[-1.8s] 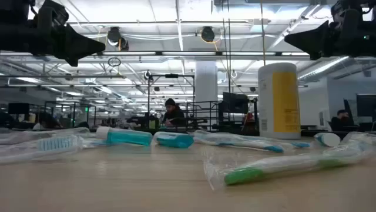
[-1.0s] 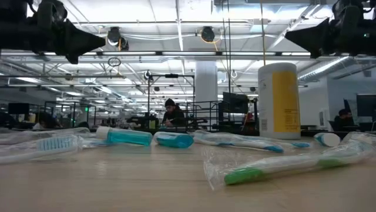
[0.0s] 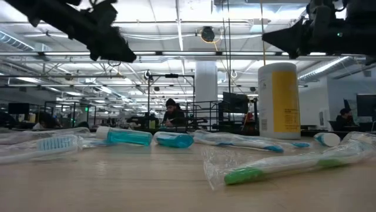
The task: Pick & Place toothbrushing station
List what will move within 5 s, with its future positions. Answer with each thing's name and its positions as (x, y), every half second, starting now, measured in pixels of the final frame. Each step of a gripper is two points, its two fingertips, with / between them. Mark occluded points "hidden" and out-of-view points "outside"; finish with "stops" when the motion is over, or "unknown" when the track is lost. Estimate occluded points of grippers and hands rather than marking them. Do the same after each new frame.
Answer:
wrapped blue and white toothbrush: hidden hidden hidden hidden hidden hidden hidden hidden hidden (149, 69) (168, 52)
robot's left gripper: (136, 61)/(138, 59) (142, 101)/(146, 100) (135, 127)/(140, 127) (133, 129)/(138, 130) (135, 130)/(140, 130) (136, 130)/(141, 130) (135, 138)/(141, 138) (139, 140)/(141, 140) (151, 113)/(151, 112) (174, 34)/(174, 33) (180, 32)/(180, 31)

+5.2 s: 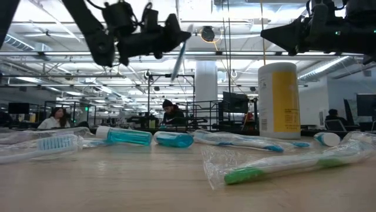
wrapped blue and white toothbrush: (182, 54) (195, 72) (194, 79) (194, 79) (196, 78) (197, 83) (196, 86) (195, 87) (193, 90) (191, 93) (191, 94)
robot's left gripper: (192, 35)/(192, 34) (206, 53)/(206, 53) (205, 63)/(205, 62) (204, 60)/(204, 60) (206, 59)/(206, 59) (210, 68)/(210, 68) (209, 70)/(209, 70) (208, 70)/(208, 70) (203, 78)/(203, 77) (209, 78)/(209, 77) (209, 78)/(210, 77)

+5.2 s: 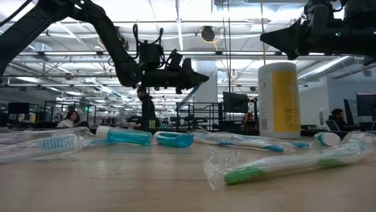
wrapped blue and white toothbrush: (192, 94) (182, 106) (171, 113) (147, 129) hidden hidden hidden hidden hidden hidden hidden
robot's left gripper: (209, 78)/(210, 77) (207, 79)/(210, 76) (197, 87)/(200, 86) (169, 88)/(171, 88) (144, 113)/(141, 113) (143, 125)/(139, 126) (137, 133)/(133, 135) (138, 119)/(135, 121) (180, 74)/(180, 75) (200, 103)/(201, 104) (198, 107)/(199, 108)
robot's right gripper: (261, 37)/(261, 38) (261, 37)/(261, 37) (261, 37)/(261, 37) (260, 41)/(260, 41) (260, 41)/(260, 42) (260, 42)/(260, 43) (260, 42)/(260, 42) (258, 37)/(257, 38) (246, 32)/(246, 33) (248, 27)/(248, 28) (249, 30)/(249, 30)

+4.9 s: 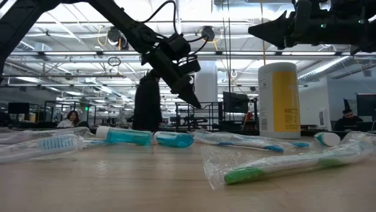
black wire caddy: (199, 117) (199, 117) (197, 110) (197, 112) (194, 115) stops
robot's left gripper: (199, 107)/(199, 108) (198, 107)/(198, 107) (198, 91)/(198, 91) (195, 100)/(195, 100) (191, 105)/(191, 107) (187, 88)/(185, 92) (162, 49)/(161, 48) (135, 112)/(133, 113) (140, 133)/(137, 136) (139, 136)/(136, 139) (138, 138)/(137, 139)

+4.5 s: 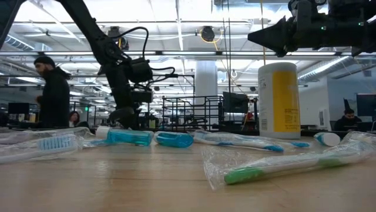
wrapped blue and white toothbrush: hidden hidden hidden (165, 56) (181, 66) (189, 74) (192, 67) (189, 64) (194, 44) (201, 27) (201, 22)
robot's left gripper: (139, 136)/(136, 139) (138, 138)/(137, 139) (150, 98)/(150, 98) (176, 30)/(176, 30) (198, 46)/(198, 46) (197, 61)/(198, 61) (193, 59)/(194, 59) (194, 58)/(194, 58) (197, 35)/(197, 35) outside outside
robot's right gripper: (248, 36)/(248, 37) (248, 36)/(248, 37) (248, 37)/(248, 38) (248, 37)/(248, 38) (248, 37)/(248, 38) (248, 40)/(248, 41) (248, 41)/(248, 41) (248, 33)/(248, 34) (224, 31)/(225, 38) (203, 14)/(204, 25) (202, 14)/(203, 22)

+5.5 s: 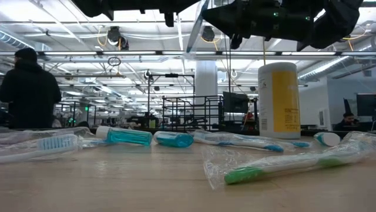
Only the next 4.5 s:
wrapped blue and white toothbrush: (198, 21) (198, 28) (203, 35) (206, 37) (206, 37) (206, 39) (196, 40) (174, 33) (174, 66) (176, 89)
robot's left gripper: outside (206, 14)/(207, 8) (203, 23)/(206, 17) (212, 8)/outside (216, 18)/(218, 11) (215, 20)/(216, 20) (206, 26)/(206, 25) (182, 22)/(182, 22) (180, 53)/(180, 52) (185, 78)/(186, 78)
robot's right gripper: (202, 14)/(202, 15) (202, 25)/(202, 25) (210, 35)/(210, 35) (210, 35)/(210, 35) (210, 35)/(210, 35) (210, 37)/(210, 37) (210, 39)/(210, 42) (210, 39)/(211, 47) stops

